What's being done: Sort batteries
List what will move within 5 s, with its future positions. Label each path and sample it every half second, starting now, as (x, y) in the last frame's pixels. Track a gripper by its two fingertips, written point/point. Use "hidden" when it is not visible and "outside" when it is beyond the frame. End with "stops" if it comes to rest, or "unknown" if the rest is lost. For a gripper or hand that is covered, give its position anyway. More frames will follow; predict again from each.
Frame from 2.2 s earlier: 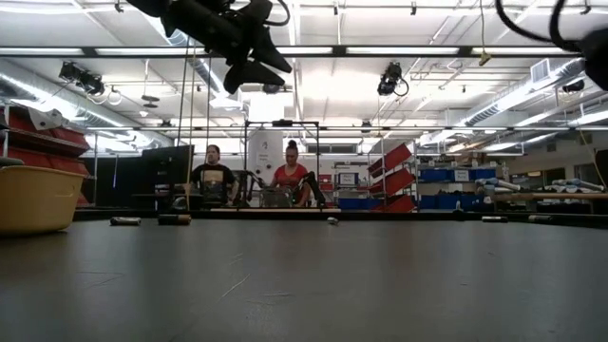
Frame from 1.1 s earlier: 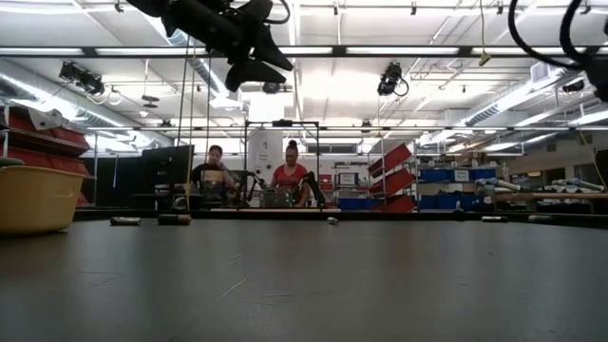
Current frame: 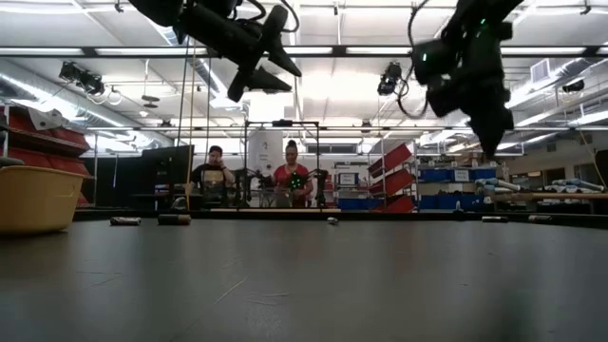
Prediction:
robot's left gripper: (291, 89)/(301, 75) (290, 88)/(301, 74) (294, 85)/(304, 70) (296, 84)/(305, 68) (297, 82)/(305, 67) (297, 82)/(306, 66) (297, 81)/(306, 65) (300, 79)/(307, 62) stops
robot's right gripper: (486, 148)/(489, 154) (501, 180)/(499, 179) (557, 196)/(545, 191) (566, 208)/(546, 202) (559, 217)/(541, 212) (519, 213)/(521, 210) (499, 208)/(512, 203) (516, 205)/(531, 200) (536, 211)/(545, 206) (553, 208)/(547, 202) (557, 207)/(545, 203)

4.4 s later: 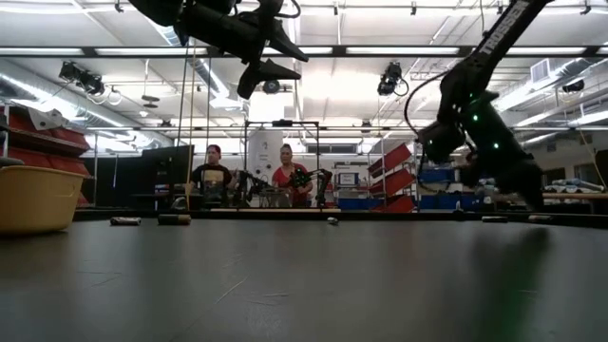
black and copper battery: (540, 219) (540, 219) (540, 219) (540, 219) (540, 219) (540, 219) (540, 219) (540, 219) (540, 219) (540, 219) (525, 219)
robot's right gripper: (543, 209)/(539, 203) (558, 209)/(545, 204) (551, 211)/(539, 207) (545, 216)/(536, 211) (556, 211)/(546, 206) (560, 213)/(555, 207) (529, 192)/(535, 185) (547, 199)/(554, 194) (558, 209)/(565, 205) (549, 208)/(555, 204) (549, 221)/(555, 216)

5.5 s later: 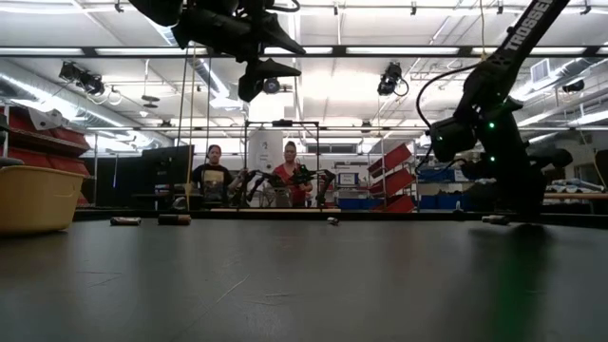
black and copper battery: (499, 220) (475, 219) (456, 219) (453, 220) (442, 220) (426, 220) (401, 221) (384, 221) stops
robot's right gripper: (530, 222)/(536, 219) (475, 201)/(482, 198) (436, 207)/(454, 207) (442, 225)/(458, 226) (449, 228)/(452, 228) (421, 199)/(421, 199) (399, 198)/(412, 203) (367, 221)/(385, 224) (372, 229)/(386, 231) (383, 232)/(384, 232) (377, 208)/(377, 208)

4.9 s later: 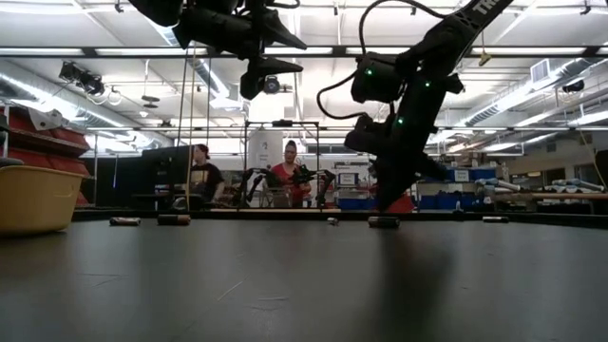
robot's left gripper: (302, 69)/(306, 48) (303, 69)/(307, 47) (304, 65)/(308, 44) (304, 65)/(308, 44) (304, 65)/(308, 44) (304, 65)/(308, 43) (296, 81)/(302, 60) (298, 78)/(304, 57) (298, 79)/(304, 59) (298, 79)/(304, 58) (303, 74)/(309, 53)
robot's right gripper: (379, 210)/(380, 210) (376, 197)/(382, 202) (371, 185)/(386, 192) (383, 205)/(397, 210) (395, 237)/(404, 238) (390, 226)/(391, 227) (368, 190)/(368, 191) (379, 211)/(388, 212) (392, 231)/(394, 231) (384, 225)/(385, 226) (382, 205)/(382, 205)

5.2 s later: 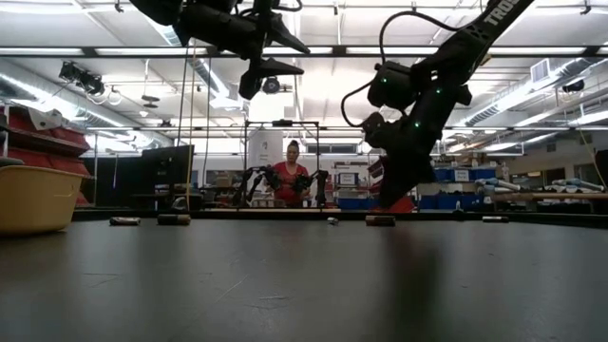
robot's left gripper: (304, 72)/(309, 52) (304, 72)/(310, 51) (304, 71)/(310, 50) (298, 76)/(304, 53) (298, 76)/(303, 54) (299, 74)/(304, 52) (299, 77)/(304, 55) (294, 83)/(301, 62) (290, 88)/(297, 67) stops
robot's right gripper: (381, 205)/(384, 206) (382, 224)/(386, 224) (388, 232)/(389, 232) (376, 182)/(376, 182) (360, 157)/(365, 167) (378, 180)/(381, 183) (377, 196)/(381, 198) (359, 224)/(366, 224) (359, 235)/(366, 236) (365, 226)/(371, 227) (372, 236)/(377, 235)

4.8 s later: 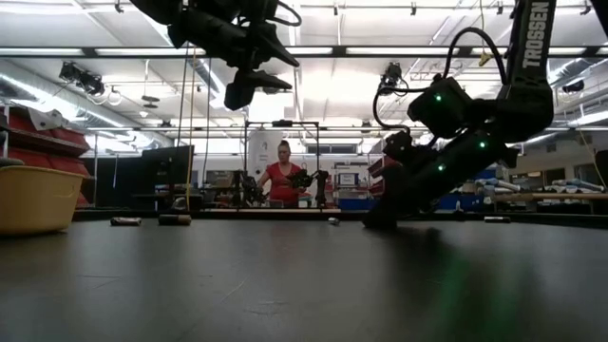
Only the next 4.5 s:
black and copper battery: (382, 223) (383, 223) (393, 221) (396, 198) (361, 77) (338, 25) (324, 1) hidden hidden hidden
robot's left gripper: (290, 87)/(297, 65) (290, 86)/(297, 64) (290, 86)/(297, 64) (293, 83)/(300, 61) (303, 68)/(308, 45) (334, 27)/(335, 3) (343, 25)/outside (347, 7)/outside (269, 29)/(270, 3) (191, 37)/(192, 17)
robot's right gripper: (369, 232)/(375, 231) (378, 240)/(380, 239) (379, 230)/(381, 230) (387, 205)/(388, 206) (343, 83)/(344, 85) outside outside outside outside (241, 12)/(242, 17)

